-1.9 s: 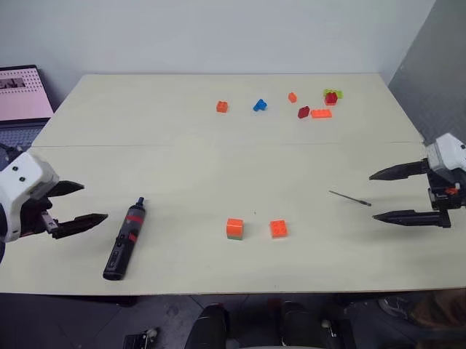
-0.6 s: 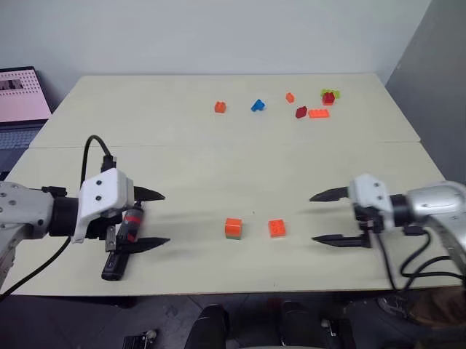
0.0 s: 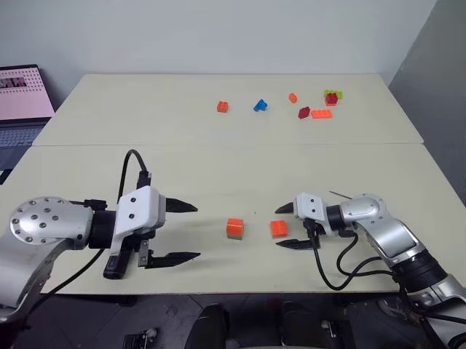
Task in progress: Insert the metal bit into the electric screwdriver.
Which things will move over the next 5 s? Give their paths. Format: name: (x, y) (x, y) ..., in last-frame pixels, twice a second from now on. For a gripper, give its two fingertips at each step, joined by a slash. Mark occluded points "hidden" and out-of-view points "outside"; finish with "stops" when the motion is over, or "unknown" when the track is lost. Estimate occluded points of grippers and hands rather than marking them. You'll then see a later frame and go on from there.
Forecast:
orange square brick: (278, 228) (276, 226) (359, 186) (392, 176) (395, 182) stops
orange and green block: (234, 229) (234, 229) (234, 229) (234, 229) (234, 229) (234, 229) (234, 229) (272, 220) (334, 204) (401, 195) (420, 203)
left gripper: (198, 210)/(201, 254) (204, 212)/(207, 255) (230, 185)/(240, 226) (240, 175)/(252, 215) (230, 179)/(242, 217) (188, 203)/(197, 241) (177, 213)/(184, 253) (192, 208)/(199, 248) (215, 199)/(222, 239) (238, 185)/(247, 227) (247, 182)/(256, 224)
right gripper: (275, 212)/(275, 244) (274, 219)/(273, 236) (357, 184)/(352, 193) (389, 176)/(380, 182) (403, 175)/(387, 180) (327, 183)/(318, 211) (256, 205)/(252, 239) (273, 209)/(269, 234) (336, 198)/(329, 214) (403, 192)/(392, 200) (419, 200)/(406, 207)

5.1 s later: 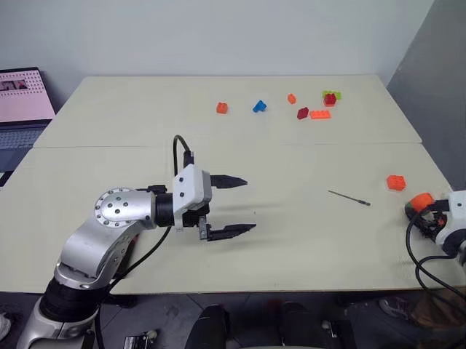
black electric screwdriver: (125, 241) (125, 241) (125, 241) (125, 241) (125, 241) (125, 241) (125, 241) (125, 241) (174, 210) (233, 180) (270, 159)
left gripper: (248, 183)/(257, 225) (220, 174)/(234, 209) (172, 179)/(191, 202) (134, 190)/(158, 202) (117, 198)/(146, 204) (119, 212)/(151, 215) (119, 212)/(151, 215) (126, 211)/(145, 216) (177, 182)/(195, 188) (239, 151)/(256, 160) (272, 133)/(291, 141)
right gripper: (419, 201)/(406, 208) (441, 196)/(418, 204) (393, 177)/(374, 201) (315, 178)/(318, 217) (280, 182)/(293, 227) (275, 188)/(291, 236) (275, 186)/(291, 234) (275, 187)/(291, 236) (287, 176)/(297, 223) (305, 163)/(305, 208) (324, 143)/(309, 181)

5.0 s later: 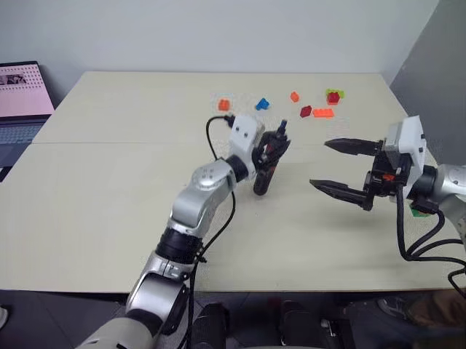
black electric screwdriver: (270, 159) (256, 167) (219, 174) (253, 166) (272, 172) (262, 175) stops
left gripper: (272, 133)/(291, 141) (257, 142)/(274, 152) (218, 148)/(236, 156) (254, 138)/(272, 149) (272, 147)/(290, 156) (260, 152)/(277, 162) stops
right gripper: (324, 143)/(309, 181) (321, 149)/(307, 187) (315, 153)/(304, 193) (316, 156)/(306, 195) (322, 159)/(310, 197) (320, 159)/(309, 197) (337, 167)/(325, 199) (355, 182)/(344, 206) (358, 185)/(347, 207) (356, 186)/(346, 204) (352, 197)/(347, 203)

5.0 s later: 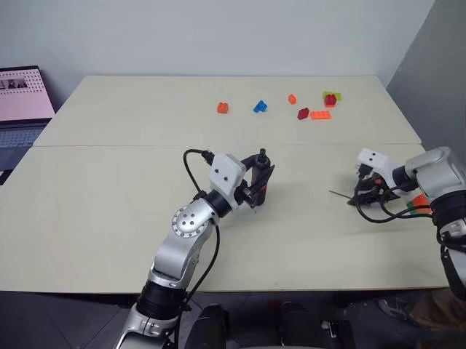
black electric screwdriver: (260, 178) (259, 178) (256, 174) (256, 170) (258, 167) (266, 191) (264, 191) (264, 192) (258, 195) stops
thin metal bit: (350, 198) (349, 196) (315, 114) (310, 91) (301, 87) (292, 91) (288, 103) (274, 121) (266, 126) (258, 139) (258, 142)
left gripper: (258, 155)/(275, 165) (258, 155)/(275, 165) (254, 151)/(271, 160) (254, 146)/(271, 156) (256, 142)/(274, 153) (267, 166)/(282, 179) (267, 167)/(281, 182) (267, 168)/(280, 184) (259, 172)/(272, 189) stops
right gripper: (352, 197)/(347, 203) (352, 195)/(349, 198) (314, 118)/(313, 121) (308, 98)/(306, 102) (298, 94)/(296, 98) (290, 98)/(288, 102) (285, 111)/(282, 115) (271, 127)/(269, 132) (264, 132)/(262, 136) (256, 143)/(255, 147) (257, 146)/(256, 149)

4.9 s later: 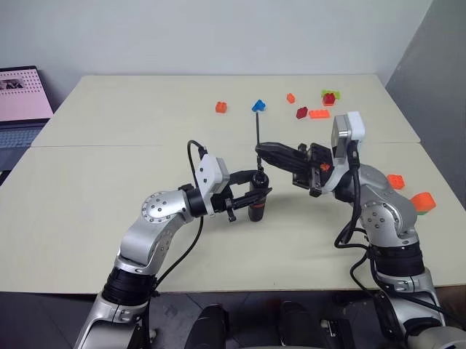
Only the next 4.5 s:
black electric screwdriver: (258, 195) (258, 195) (258, 196) (258, 196) (258, 196) (258, 196) (260, 195) (228, 181) (217, 176) (221, 179)
thin metal bit: (258, 142) (258, 145) (261, 148) (262, 151) (263, 153) (265, 153) (267, 150) (270, 168) (274, 184) (276, 190)
left gripper: (259, 172)/(272, 189) (259, 172)/(272, 189) (259, 172)/(272, 190) (260, 173)/(273, 191) (260, 174)/(273, 191) (260, 173)/(273, 191) (261, 172)/(274, 189) (242, 169)/(246, 186) (238, 172)/(235, 189) (241, 173)/(237, 195)
right gripper: (257, 145)/(256, 149) (257, 148)/(256, 151) (259, 150)/(258, 154) (260, 153)/(259, 158) (261, 158)/(260, 163) (257, 159)/(259, 185) (279, 149)/(275, 183) (320, 149)/(315, 189) (329, 157)/(326, 200) (324, 160)/(322, 204)

